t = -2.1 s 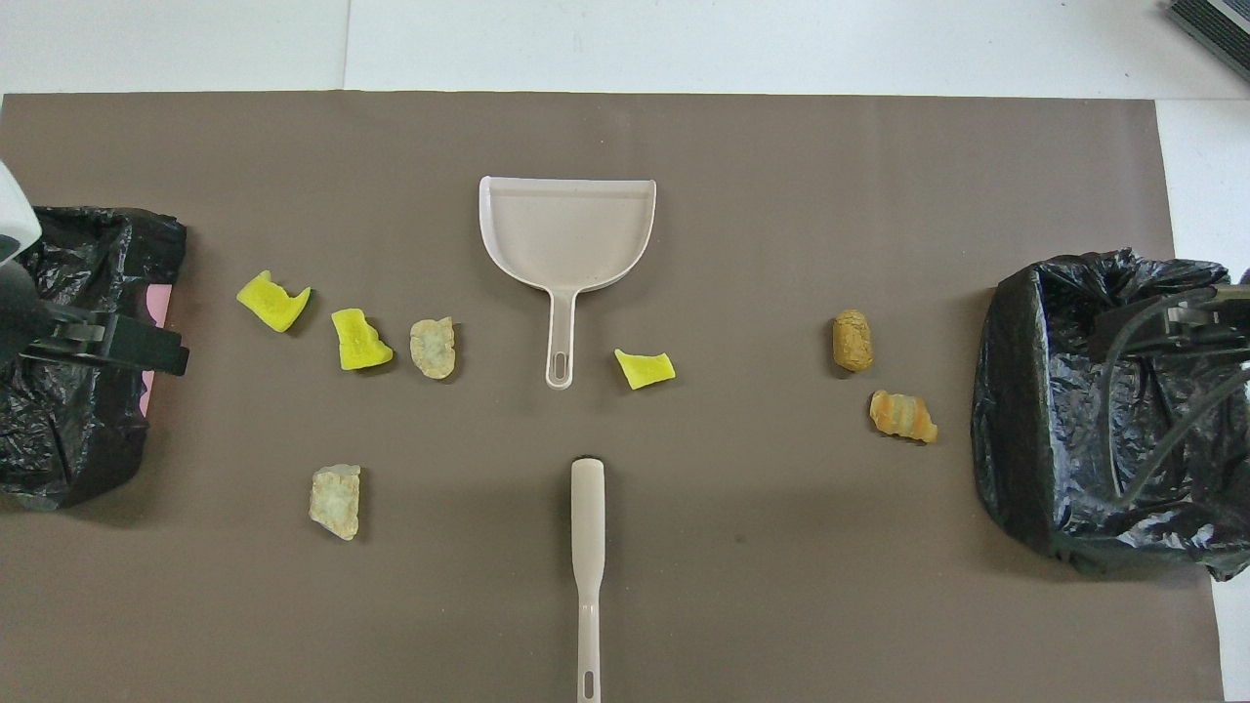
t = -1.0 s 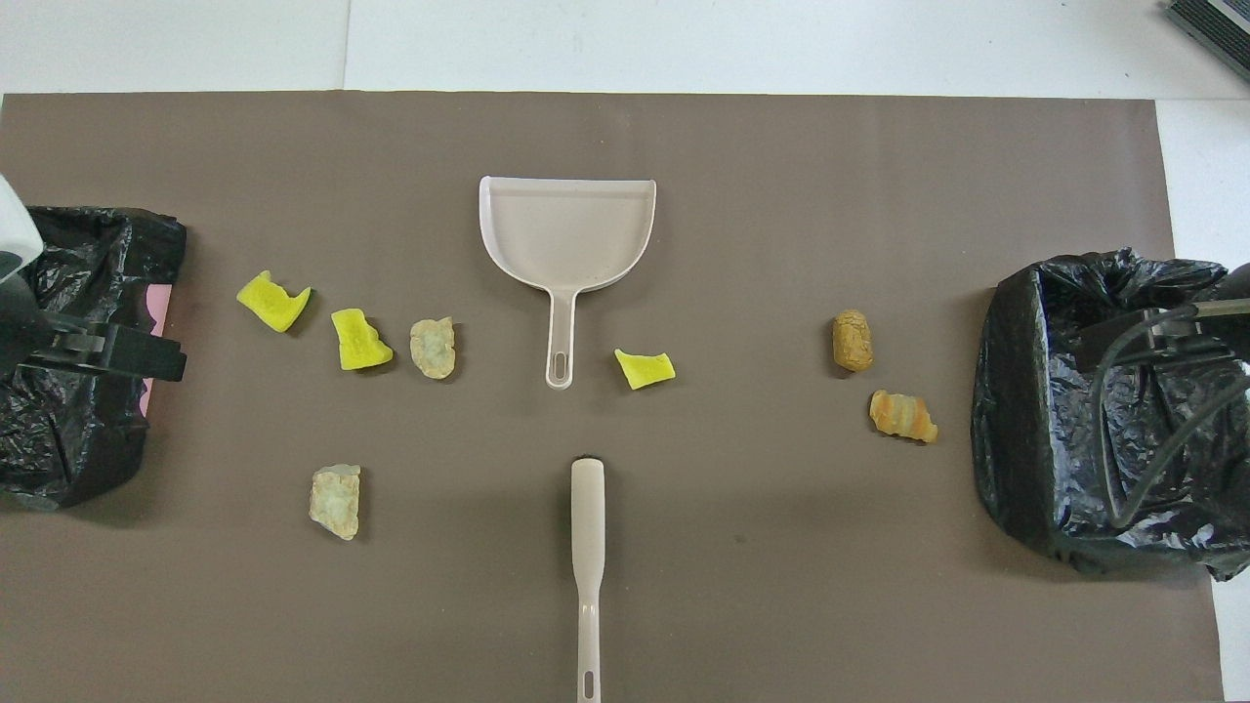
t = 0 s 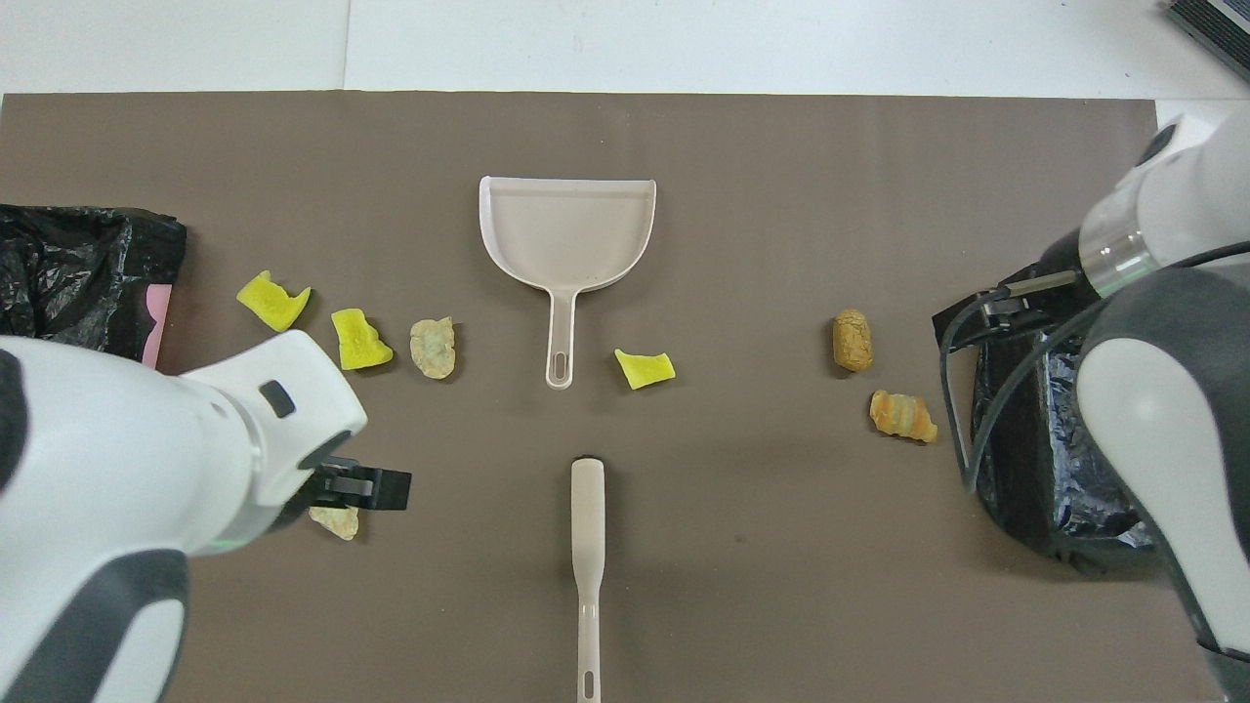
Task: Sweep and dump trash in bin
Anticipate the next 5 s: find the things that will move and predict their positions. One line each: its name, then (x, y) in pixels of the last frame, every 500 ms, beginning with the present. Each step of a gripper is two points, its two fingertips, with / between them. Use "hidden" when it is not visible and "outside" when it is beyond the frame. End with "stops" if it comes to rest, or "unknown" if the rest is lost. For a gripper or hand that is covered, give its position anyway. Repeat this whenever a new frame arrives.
beige dustpan: (566, 254) (566, 254) (566, 254) (566, 254) (570, 251) (590, 234) (622, 206) (657, 210) (618, 284) (599, 334) (590, 392)
beige hand brush: (588, 576) (588, 576) (588, 576) (588, 576) (590, 576) (593, 572) (561, 554) (463, 482) (268, 354) (229, 336) (219, 328)
robot's left gripper: (477, 550)/(378, 537) (581, 628)/(492, 618) (627, 667)/(549, 657) (628, 663)/(557, 654) (608, 659)/(577, 655) (593, 657)/(571, 654) (538, 603)/(515, 603) (401, 509)/(377, 510) (275, 427)/(250, 429) (223, 398)/(197, 400) (222, 399)/(198, 399)
robot's right gripper: (961, 305)/(870, 326) (798, 284)/(713, 294) (673, 284)/(595, 278) (608, 319)/(537, 310) (582, 321)/(556, 319) (601, 294)/(576, 291) (695, 263)/(668, 266) (741, 272)/(717, 285) (713, 330)/(697, 352) (698, 369)/(689, 393) (687, 390)/(683, 415)

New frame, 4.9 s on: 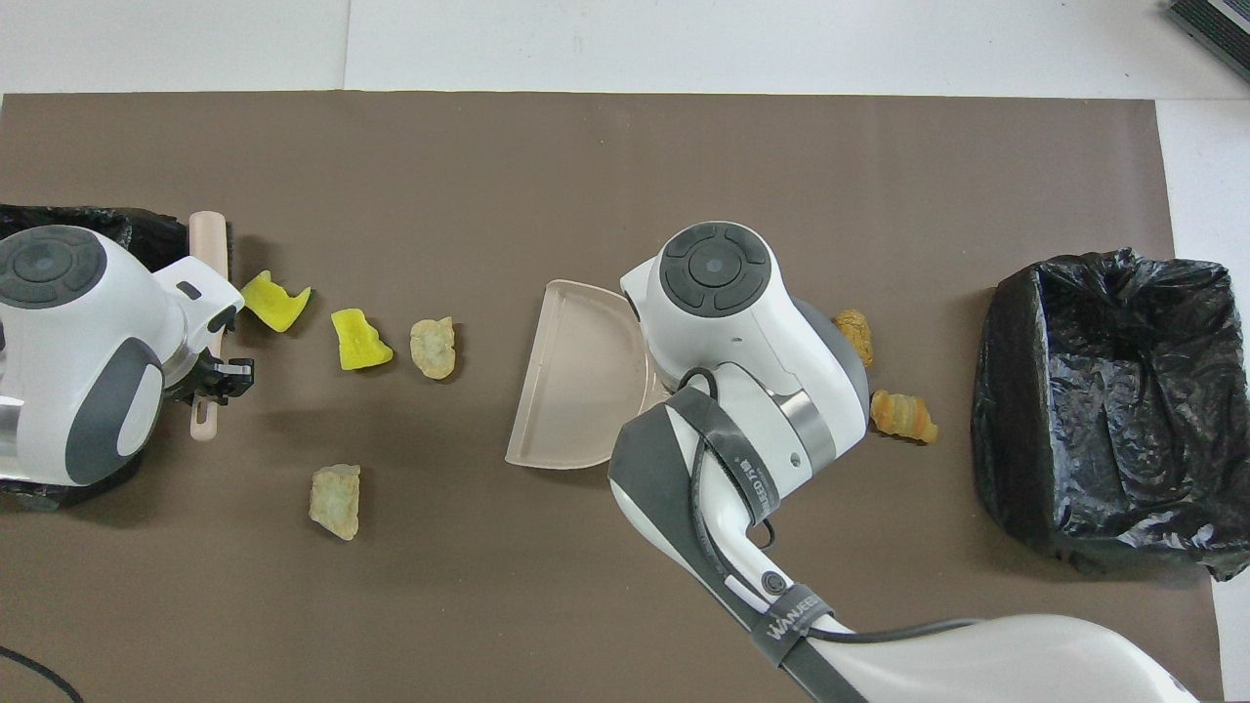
beige dustpan: (596, 379) (590, 398) (590, 406) (590, 406) (590, 404) (591, 404) (592, 404) stops
beige hand brush: (207, 324) (264, 338) (326, 351) (423, 394) (506, 443) (435, 494) (374, 513) (296, 540) (337, 528) (407, 469) (489, 463)
yellow and green sponge piece: (273, 303) (323, 304) (381, 307) (476, 300) (559, 330) (564, 337) (560, 338) (557, 350) (557, 350) (553, 350) (564, 346)
yellow sponge piece: (359, 340) (379, 342) (402, 344) (502, 344) (591, 389) (611, 398) (611, 398) stops
rounded bread piece: (434, 348) (439, 348) (445, 348) (497, 372) (566, 410) (576, 421) (574, 422) (578, 430) stops
pale bread wedge: (336, 500) (336, 500) (336, 500) (336, 500) hidden hidden hidden (337, 499) (369, 479) (442, 428) (519, 408)
robot's left gripper: (221, 396)/(196, 397) (266, 408)/(243, 408) (382, 440)/(360, 438) (476, 489)/(456, 485) (513, 532)/(491, 527) (430, 581)/(405, 578) (334, 608)/(307, 613) (308, 637)/(282, 648) (376, 593)/(354, 603) (451, 528)/(431, 536) (511, 532)/(489, 535)

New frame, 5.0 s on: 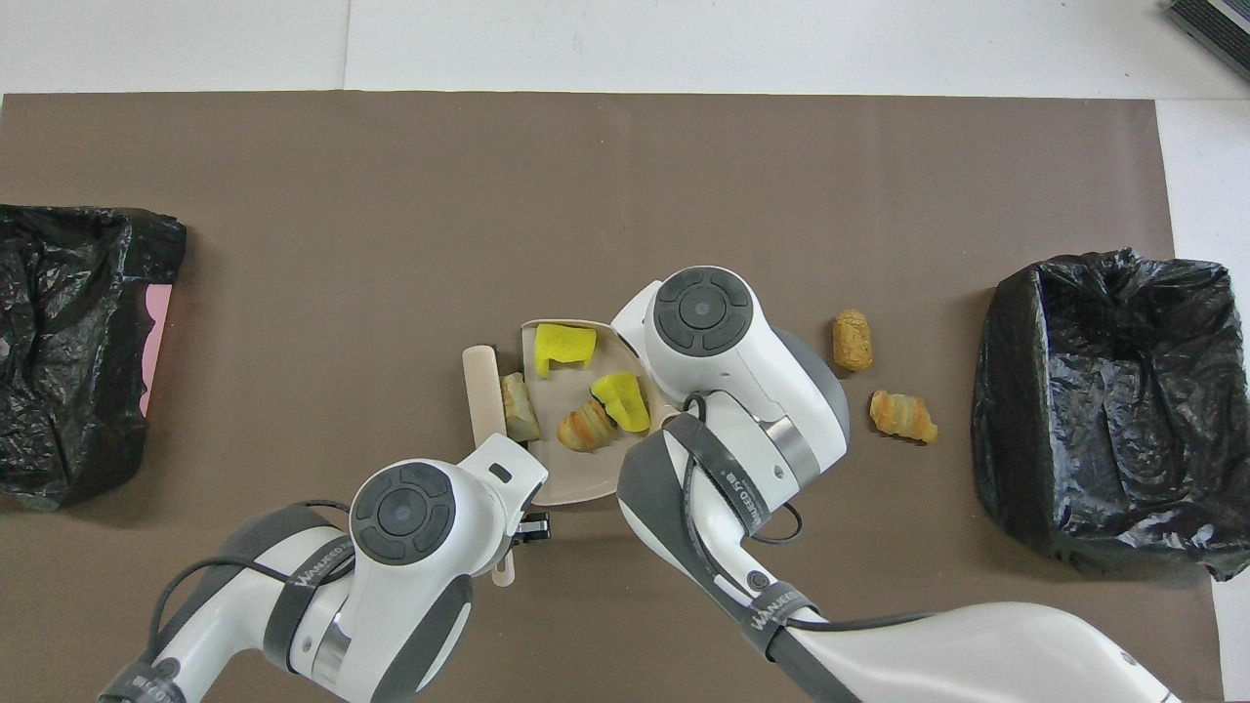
beige dustpan: (600, 410) (603, 408) (607, 403) (620, 380) (663, 361) (761, 351) (959, 369) (1129, 403) (1238, 431) (1221, 446) (1228, 456)
beige hand brush: (490, 463) (514, 466) (544, 470) (509, 461) (491, 457) (508, 504) (545, 591) (555, 609) stops
yellow and green sponge piece: (564, 346) (572, 345) (585, 344) (602, 320) (646, 297) (736, 287) (921, 297) (1089, 327) (1217, 355) (1209, 371) (1202, 381)
yellow sponge piece: (621, 400) (626, 395) (632, 383) (647, 362) (692, 343) (784, 331) (977, 339) (1154, 370) hidden hidden (1231, 422)
rounded bread piece: (584, 426) (595, 425) (612, 424) (622, 405) (665, 389) (758, 379) (956, 392) (1131, 423) hidden (1242, 448) (1189, 473)
pale bread wedge: (520, 408) (544, 409) (578, 412) (568, 398) (606, 382) (704, 376) (909, 390) (1082, 419) (1215, 443) (1208, 456) (1167, 469)
robot's left gripper: (511, 532)/(490, 535) (581, 542)/(559, 544) (558, 538)/(535, 542) (529, 535)/(506, 539) (511, 539)/(487, 543) (544, 623)/(520, 626) (572, 690)/(550, 694) (575, 684)/(553, 687) (586, 682)/(539, 686) (575, 568)/(493, 569) (459, 400)/(367, 398)
robot's right gripper: (695, 388)/(696, 412) (700, 391)/(700, 415) (706, 384)/(705, 409) (719, 373)/(717, 398) (802, 346)/(802, 372) (942, 329)/(946, 355) (1116, 333)/(1126, 360) outside outside outside outside

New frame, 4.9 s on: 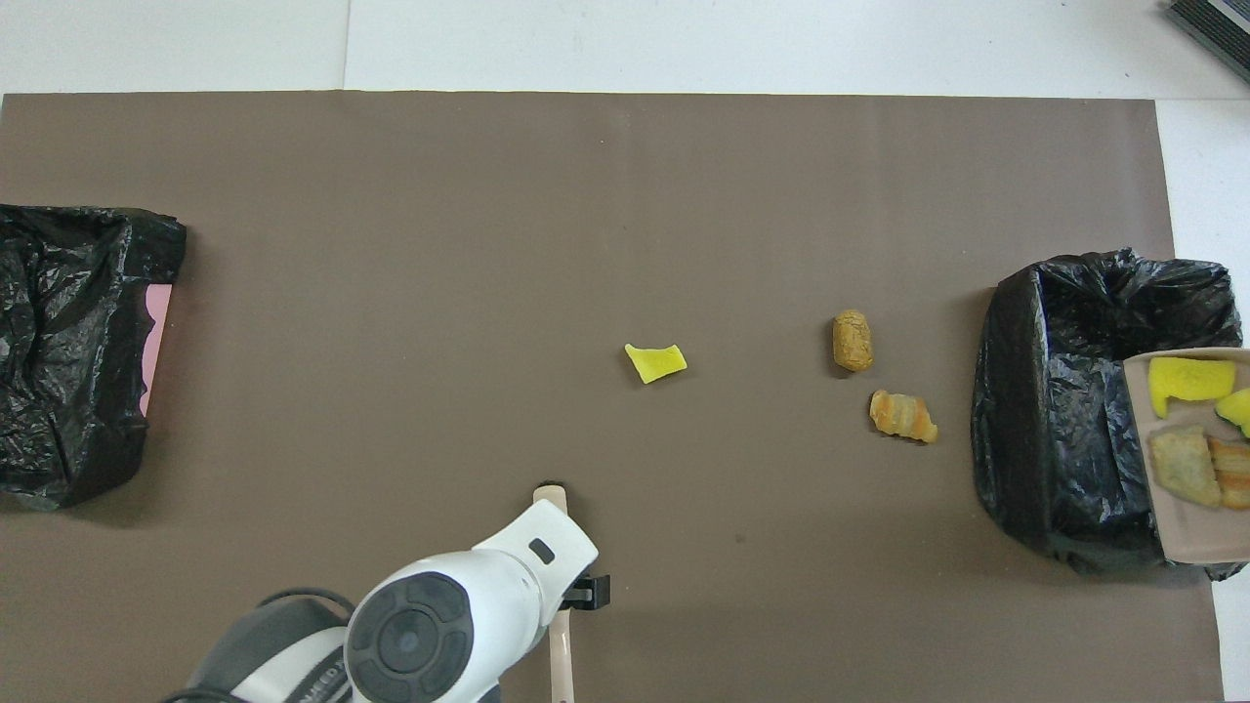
beige dustpan: (1226, 457) (1230, 453) hidden hidden hidden (1226, 406) (1230, 396) hidden (1104, 448) (954, 406) (827, 359)
yellow and green sponge piece: (1189, 381) (1234, 383) hidden hidden hidden (1215, 369) (1191, 379) (1113, 416) hidden hidden hidden
yellow sponge piece: (1240, 410) (1208, 454) (1196, 447) (1187, 441) (1187, 441) (1187, 441) (1187, 441) (1187, 441) hidden hidden hidden
rounded bread piece: (1232, 473) (1079, 474) (1076, 475) (1076, 475) (1076, 475) (1076, 475) (1076, 475) (1076, 475) hidden (1076, 475) (1076, 475)
pale bread wedge: (1185, 467) (1120, 474) (1119, 475) (1119, 475) (1119, 475) (1119, 475) (1119, 475) (1119, 475) hidden hidden hidden
robot's left gripper: (496, 447)/(406, 447) (319, 327)/(216, 315) (194, 331)/(75, 311) (186, 337)/(68, 318) (176, 343)/(58, 325) (162, 343)/(45, 327) (146, 337)/(26, 322) stops
robot's right gripper: outside outside outside outside outside outside outside outside outside (1096, 408)/(1094, 437) (931, 412)/(917, 436)

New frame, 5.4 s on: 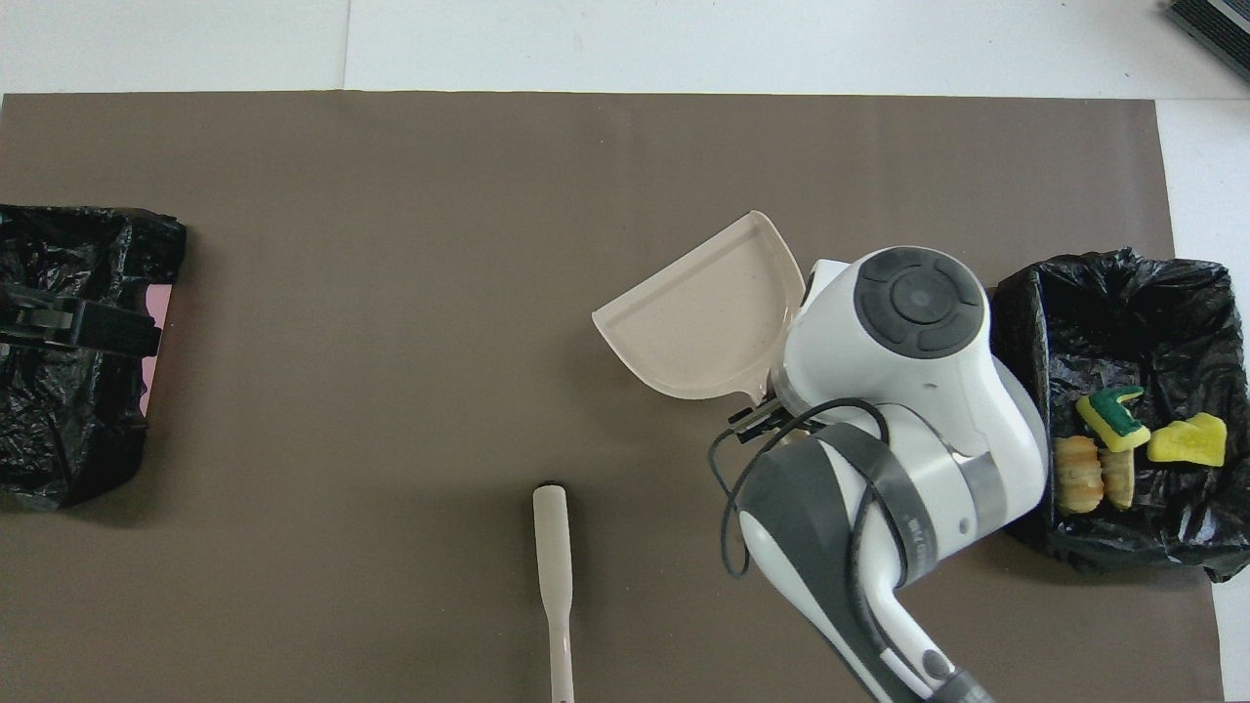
beige dustpan: (715, 318) (655, 287) (584, 276) (576, 268) (572, 260) stops
beige hand brush: (557, 601) (557, 601) (557, 601) (557, 601) (557, 601) (557, 601) (557, 601) (557, 601) (560, 599) (568, 592) (587, 582)
robot's left gripper: (145, 340)/(26, 324) (144, 351)/(24, 336) (147, 354)/(28, 339) (147, 361)/(28, 346) (171, 336)/(56, 320) (322, 296)/(226, 275) (473, 300)/(388, 286) (567, 324)/(489, 317) (598, 328)/(527, 327) (581, 321)/(543, 321) (569, 314)/(545, 313)
robot's right gripper: (789, 405)/(765, 418) (677, 380)/(650, 382) (591, 342)/(567, 342) (603, 312)/(544, 307) (624, 379)/(543, 383) (608, 512)/(524, 525) (605, 606)/(526, 616) (599, 644)/(535, 652) (581, 649)/(555, 652) (594, 631)/(574, 632) (671, 595)/(648, 593)

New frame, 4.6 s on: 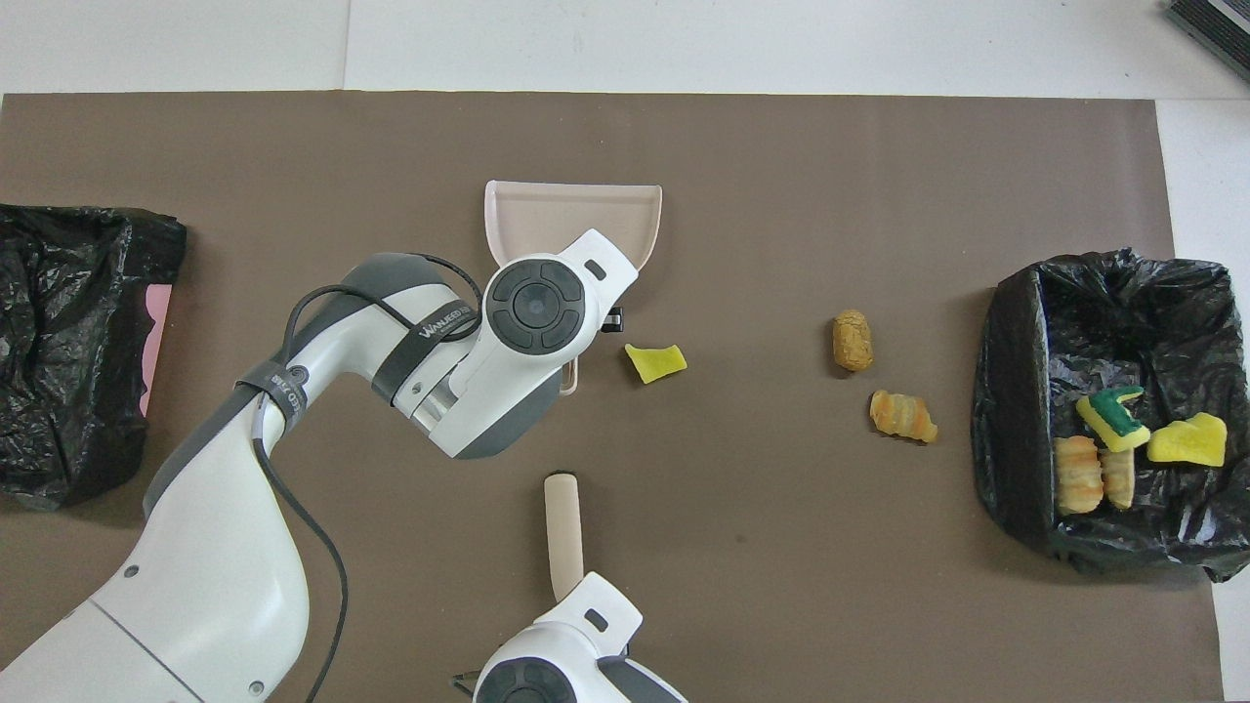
beige dustpan: (572, 260) (572, 258) (525, 253) (492, 266) (496, 295) (527, 328) (548, 345) (554, 358) (535, 367) (516, 377) (449, 364)
beige hand brush: (568, 592) (590, 580) (767, 491) (920, 464) (943, 474) (865, 447) (791, 433) (636, 447) (659, 430) (682, 414) (685, 455)
small yellow sponge piece: (656, 363) (656, 363) (656, 363) (656, 363) (656, 363) (656, 363) (648, 373) (571, 390) (528, 379) (486, 367) (424, 354)
brown oval nugget: (852, 340) (852, 340) (852, 340) (852, 340) (852, 340) (779, 329) (686, 325) (586, 338) (547, 332) (508, 326) (445, 310)
striped croissant piece: (902, 416) (902, 416) hidden (902, 416) (901, 415) (826, 402) (756, 401) (604, 416) (571, 407) (537, 398) (478, 387)
robot's left gripper: (577, 321)/(548, 321) (562, 312)/(538, 310) (467, 317)/(444, 305) (404, 320)/(389, 299) (413, 339)/(407, 315) (440, 359)/(436, 335) (458, 371)/(454, 347) (463, 382)/(461, 359) (457, 389)/(456, 365) (408, 381)/(409, 357) (250, 366)/(250, 340)
robot's right gripper: (601, 627)/(580, 628) (684, 587)/(661, 585) (822, 501)/(800, 497) (944, 506)/(921, 502) (935, 507)/(914, 505) (868, 463)/(848, 465) (781, 472)/(762, 476) (648, 485)/(629, 489) (632, 450)/(613, 452) (705, 470)/(683, 471) (659, 557)/(637, 559)

